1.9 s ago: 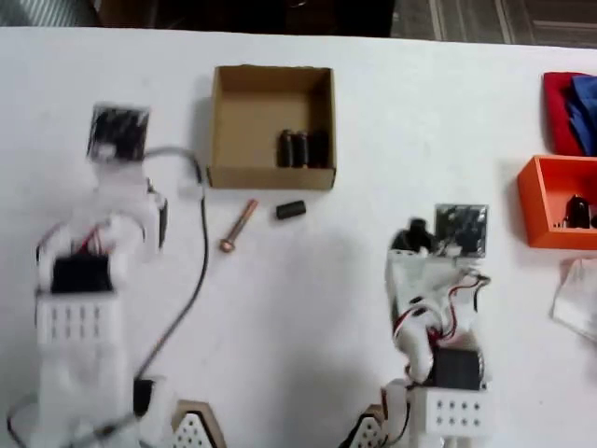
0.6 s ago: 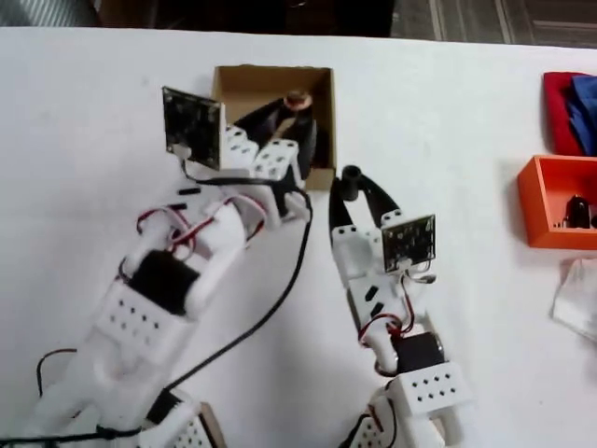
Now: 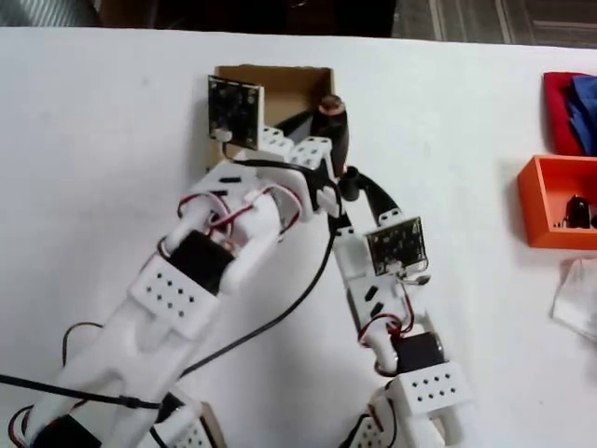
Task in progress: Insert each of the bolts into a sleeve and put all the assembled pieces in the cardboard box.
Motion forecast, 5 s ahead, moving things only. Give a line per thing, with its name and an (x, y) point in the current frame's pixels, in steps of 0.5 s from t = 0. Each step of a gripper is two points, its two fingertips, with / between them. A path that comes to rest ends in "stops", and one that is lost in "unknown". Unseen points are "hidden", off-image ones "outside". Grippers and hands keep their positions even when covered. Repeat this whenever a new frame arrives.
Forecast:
copper bolt: (331, 115) (339, 121) (347, 128) (347, 151) (347, 173) (348, 188) (343, 160) (323, 90) hidden hidden hidden
black sleeve: (350, 184) (350, 184) (350, 184) (349, 186) (348, 189) (348, 190) (342, 164) (322, 97) hidden hidden hidden
left gripper: (321, 110)/(340, 115) (330, 115)/(347, 120) (337, 122)/(354, 127) (323, 142)/(345, 150) (310, 162)/(335, 173) (262, 175)/(289, 186) (141, 197)/(162, 202) (98, 273)/(116, 274) (102, 281)/(121, 281) stops
right gripper: (339, 185)/(360, 180) (339, 185)/(360, 181) (339, 185)/(360, 181) (339, 186)/(360, 182) (338, 188)/(359, 183) (338, 188)/(359, 183) (332, 163)/(353, 159) (307, 107)/(326, 103) (285, 136)/(303, 134) (272, 148)/(290, 147) (267, 150)/(285, 149)

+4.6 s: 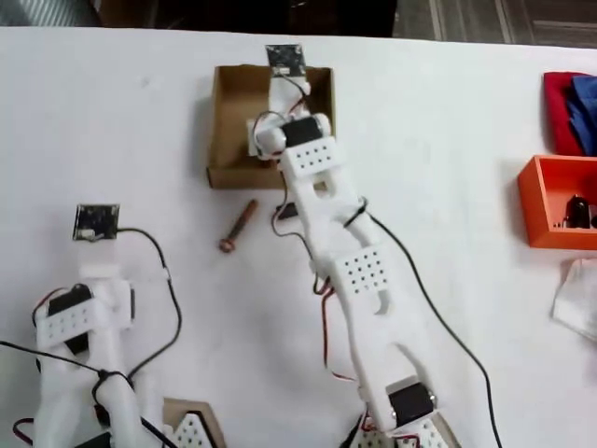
right gripper: (271, 149)/(288, 148) (267, 150)/(284, 149) (263, 151)/(281, 149) (262, 152)/(282, 151) (261, 152)/(283, 150) (261, 156)/(284, 149) (275, 184)/(285, 168) (290, 213)/(286, 191) (292, 219)/(287, 199) (292, 218)/(288, 201) (293, 226)/(295, 211)

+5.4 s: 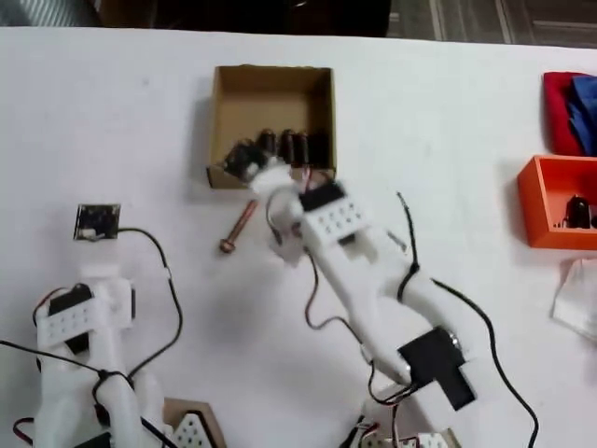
copper bolt: (238, 227) (238, 227) (238, 227) (238, 227) (238, 227) (238, 227) (238, 227) (238, 227) (235, 234) (232, 253) (237, 273)
left gripper: (105, 282)/(124, 283) (105, 282)/(124, 283) (105, 282)/(124, 283) (105, 282)/(124, 283) (153, 260)/(172, 266) (200, 238)/(219, 249) (214, 237)/(235, 250) (219, 240)/(239, 253) (217, 245)/(228, 254) (211, 256)/(219, 268) (215, 270)/(219, 284)
right gripper: (295, 240)/(308, 229) (296, 242)/(309, 231) (297, 244)/(311, 234) (298, 245)/(312, 236) (356, 234)/(373, 230) (415, 222)/(433, 223) (427, 219)/(445, 222) stops

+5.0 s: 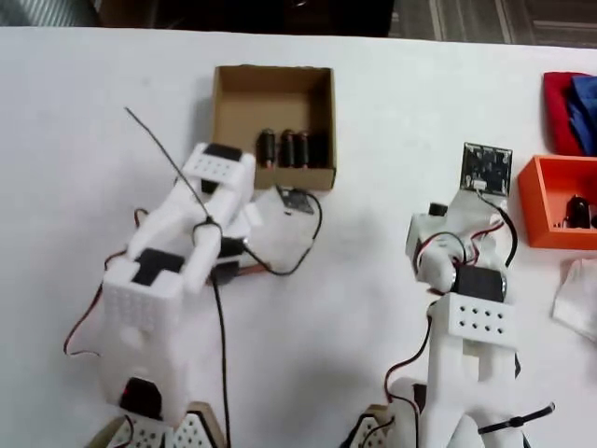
copper bolt: (237, 273) (237, 272) (237, 273) (237, 273) (237, 269) (236, 256) (235, 248) (235, 248) (234, 252) (232, 261) (230, 263)
left gripper: (215, 270)/(219, 284) (219, 251)/(228, 271) (217, 244)/(234, 257) (212, 266)/(238, 267) (212, 283)/(233, 285) (218, 271)/(237, 272) (219, 255)/(240, 255) (218, 242)/(240, 244) (212, 251)/(230, 248) (215, 256)/(228, 253) (214, 255)/(227, 253)

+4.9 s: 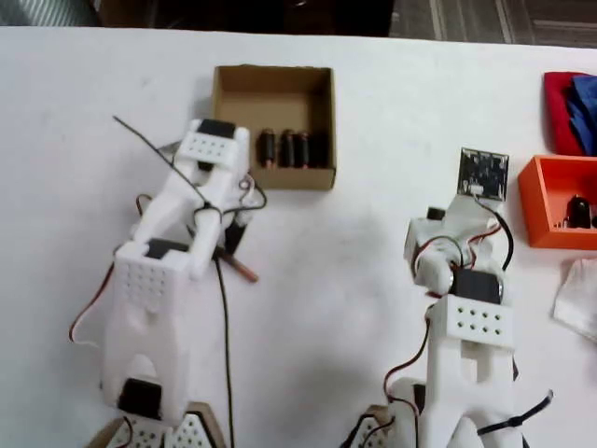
copper bolt: (232, 261) (216, 261) (178, 237) (156, 229) (154, 230) (155, 230) (150, 219) (139, 191) (154, 144) (270, 121) (317, 110)
black sleeve: (435, 218) (435, 218) (435, 218) (435, 218) (435, 218) (435, 218) (417, 215) (373, 205) (338, 190) (332, 193) (332, 194)
left gripper: (215, 256)/(228, 253) (205, 248)/(217, 249) (172, 226)/(184, 227) (151, 220)/(163, 222) (149, 218)/(161, 220) (150, 219)/(162, 221) (145, 210)/(158, 212) (133, 186)/(147, 188) (144, 142)/(161, 143) (261, 116)/(280, 122) (308, 107)/(325, 112)
right gripper: (425, 223)/(443, 226) (425, 223)/(443, 226) (425, 223)/(443, 226) (425, 223)/(443, 226) (425, 223)/(443, 226) (425, 223)/(443, 226) (407, 219)/(426, 220) (362, 208)/(382, 207) (326, 192)/(348, 189) (321, 195)/(343, 191) (321, 196)/(343, 191)

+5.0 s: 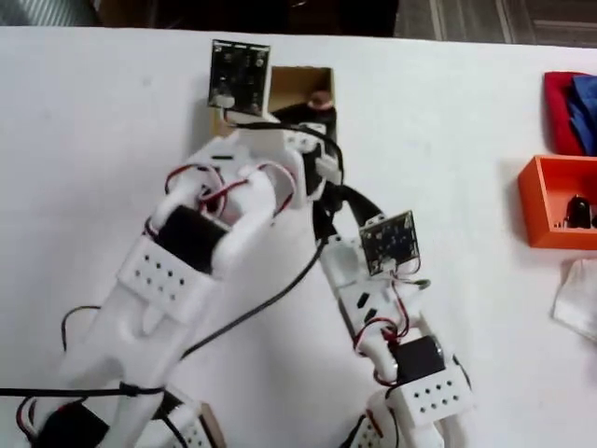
copper bolt: (320, 109) (327, 117) (329, 117) (330, 116) (331, 126) (327, 152) (329, 162) (336, 171) (340, 182) (342, 184) (360, 168)
black sleeve: (332, 194) (334, 193) (335, 193) (335, 192) (335, 193) (335, 195) (338, 197) (341, 197) (342, 195) (342, 192) (360, 176)
left gripper: (311, 106)/(328, 111) (318, 114)/(336, 118) (321, 113)/(339, 117) (322, 112)/(340, 116) (322, 121)/(340, 126) (318, 146)/(335, 151) (321, 156)/(337, 162) (326, 165)/(343, 172) (322, 177)/(349, 187) (296, 165)/(329, 180) (138, 215)/(166, 220)
right gripper: (321, 196)/(343, 191) (323, 196)/(345, 191) (323, 195)/(346, 190) (324, 195)/(346, 190) (323, 196)/(345, 191) (324, 197)/(346, 192) (327, 198)/(350, 193) (330, 197)/(352, 192) (331, 195)/(353, 191) (331, 193)/(354, 188) (349, 175)/(371, 171)

